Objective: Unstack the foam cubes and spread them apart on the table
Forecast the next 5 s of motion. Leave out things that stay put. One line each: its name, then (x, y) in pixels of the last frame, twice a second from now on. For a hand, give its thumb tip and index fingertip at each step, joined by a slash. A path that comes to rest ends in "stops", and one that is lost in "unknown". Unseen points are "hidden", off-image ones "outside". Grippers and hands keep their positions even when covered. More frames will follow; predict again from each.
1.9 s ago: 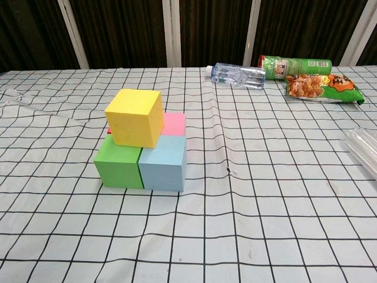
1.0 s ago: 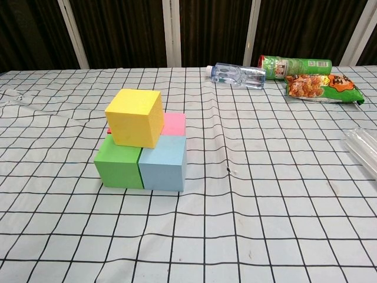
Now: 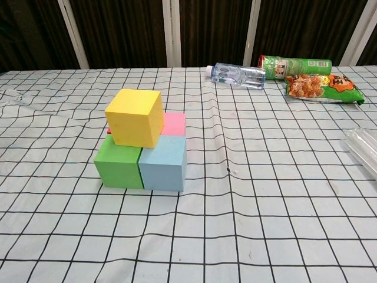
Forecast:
yellow foam cube: (135, 118) (135, 118) (135, 118) (134, 113) (122, 93) (79, 100) (70, 96) (75, 91) stops
green foam cube: (121, 160) (121, 160) (121, 160) (121, 160) (121, 160) (121, 160) (121, 160) (121, 160) (121, 160) (124, 161) (141, 163)
light blue foam cube: (163, 163) (163, 163) (163, 163) (163, 163) (163, 163) (163, 163) (163, 163) (163, 163) (163, 163) (166, 164) (182, 169)
five-fingered robot hand: outside (74, 123)/(115, 75) (100, 127)/(138, 76) (119, 122)/(148, 79) (108, 99)/(131, 61) (57, 92)/(83, 48) (52, 100)/(83, 49) (25, 126)/(66, 76) (0, 172)/(56, 122) (32, 204)/(91, 145) (76, 206)/(132, 145)

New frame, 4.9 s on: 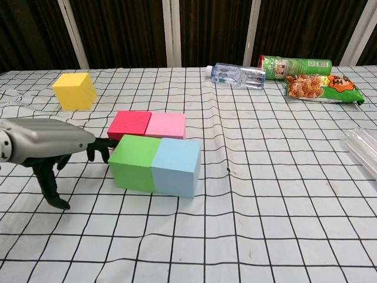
red foam cube: (130, 134) (130, 134) (132, 133) (134, 132) (134, 132) (134, 132) (134, 131) (116, 121) (72, 127) (63, 139) (64, 140)
green foam cube: (135, 163) (165, 165) stops
light blue foam cube: (176, 167) (205, 177) stops
five-fingered robot hand: (68, 208)/(125, 146) (108, 200)/(160, 142) (123, 155)/(161, 96) (128, 116)/(155, 60) (120, 125)/(141, 73) (126, 134)/(147, 89) (132, 139)/(148, 102) (115, 129)/(131, 97) (63, 130)/(96, 88) (39, 142)/(86, 96) (87, 140)/(140, 85)

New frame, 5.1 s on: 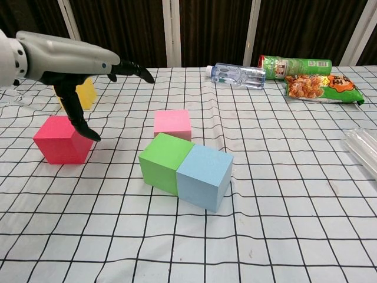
green foam cube: (166, 164) (166, 164) (166, 164) (166, 165) (165, 169) (160, 162) (133, 129) (97, 133) (112, 160) (115, 166) (115, 166)
five-fingered robot hand: (99, 140)/(153, 82) (134, 167)/(191, 112) (149, 171)/(205, 116) (153, 174)/(206, 120) (159, 179)/(212, 123) (155, 172)/(207, 116) (128, 136)/(178, 79) (81, 138)/(137, 83) (49, 166)/(118, 115) (8, 105)/(64, 60) outside

